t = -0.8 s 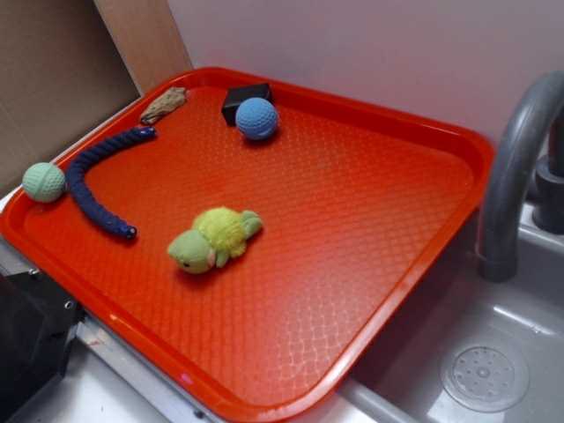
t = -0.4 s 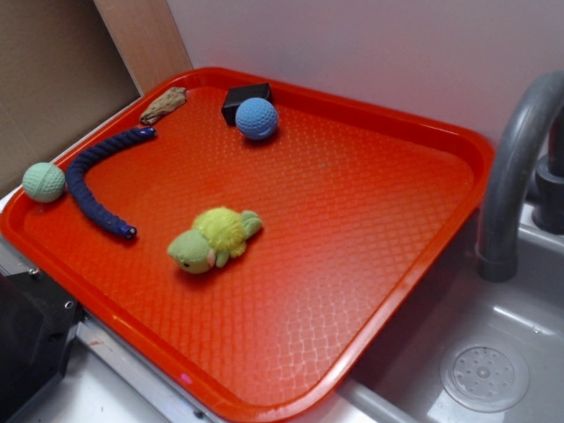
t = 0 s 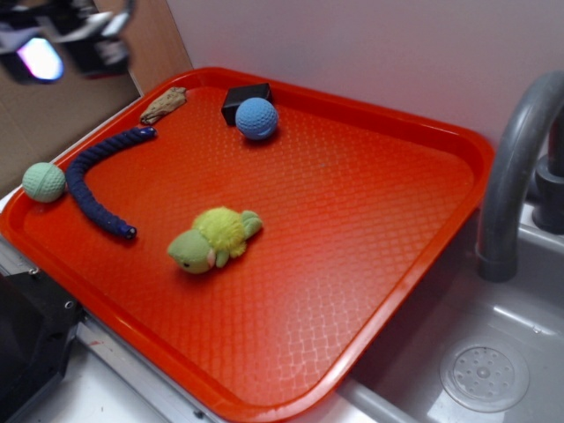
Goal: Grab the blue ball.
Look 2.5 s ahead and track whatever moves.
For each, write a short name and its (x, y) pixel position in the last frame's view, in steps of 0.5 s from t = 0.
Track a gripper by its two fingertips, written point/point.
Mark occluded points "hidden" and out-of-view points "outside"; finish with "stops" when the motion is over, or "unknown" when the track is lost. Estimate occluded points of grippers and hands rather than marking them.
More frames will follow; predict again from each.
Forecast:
blue dimpled ball: (256, 118) (259, 119) (261, 120) (264, 121) (249, 127) (165, 99)
black robot gripper: (46, 79)/(92, 74) (114, 95)/(159, 88) (183, 110)/(227, 101) (240, 122)/(281, 112) (226, 124)/(259, 119) (143, 87)/(171, 91)

